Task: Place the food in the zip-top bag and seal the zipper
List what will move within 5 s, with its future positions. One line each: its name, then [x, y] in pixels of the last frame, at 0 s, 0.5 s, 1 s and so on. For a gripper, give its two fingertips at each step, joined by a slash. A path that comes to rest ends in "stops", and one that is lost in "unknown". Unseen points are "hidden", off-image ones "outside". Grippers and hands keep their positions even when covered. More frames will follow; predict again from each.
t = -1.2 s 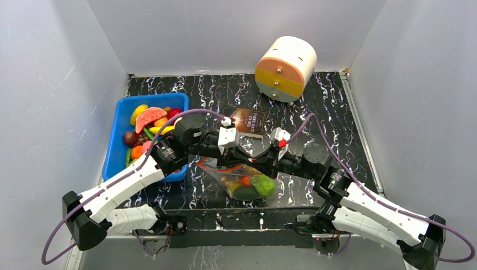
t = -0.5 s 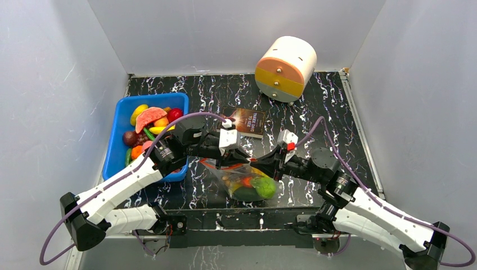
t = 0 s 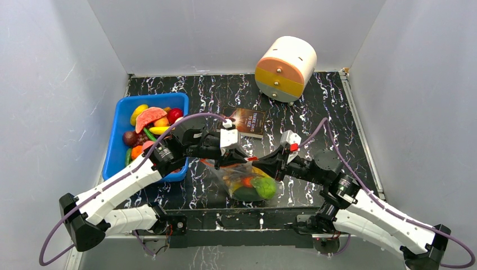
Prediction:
clear zip-top bag of toy food: [243, 180] [244, 179] [244, 180] [244, 181] [244, 181] [243, 180] [246, 176] [251, 173] [259, 170] [261, 172] [258, 170]
robot's left gripper: [247, 159]/[247, 160] [244, 160]/[244, 161] [243, 162]/[243, 163] [243, 163]/[243, 164] [242, 162]/[242, 163] [239, 162]/[239, 163] [234, 163]/[235, 163] [230, 164]/[230, 165] [223, 167]/[224, 168] [219, 170]/[219, 171] [218, 182]/[218, 182]
robot's right gripper: [252, 162]/[252, 162] [254, 161]/[254, 161] [247, 165]/[248, 162] [245, 161]/[245, 160] [248, 158]/[248, 158] [256, 153]/[256, 153] [264, 147]/[264, 147] [273, 143]/[273, 143] [283, 141]/[283, 141] [286, 146]/[286, 146] [279, 154]/[279, 154]

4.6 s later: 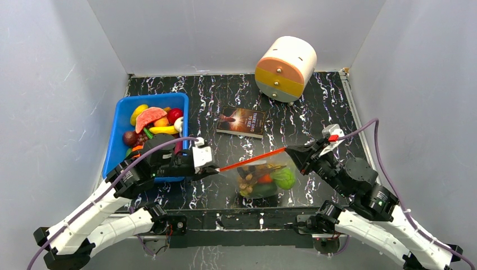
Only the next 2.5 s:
clear zip-top bag of toy food: [261, 174] [257, 168] [254, 162] [252, 159] stops
robot's left gripper: [218, 171]/[218, 171] [218, 181]/[218, 182] [211, 158]/[215, 164] [203, 139]/[220, 155] [200, 134]/[221, 139] [197, 133]/[218, 138]
robot's right gripper: [286, 147]/[286, 147] [279, 153]/[279, 153] [262, 140]/[274, 136] [264, 135]/[286, 131] [281, 138]/[301, 139] [286, 139]/[305, 142]

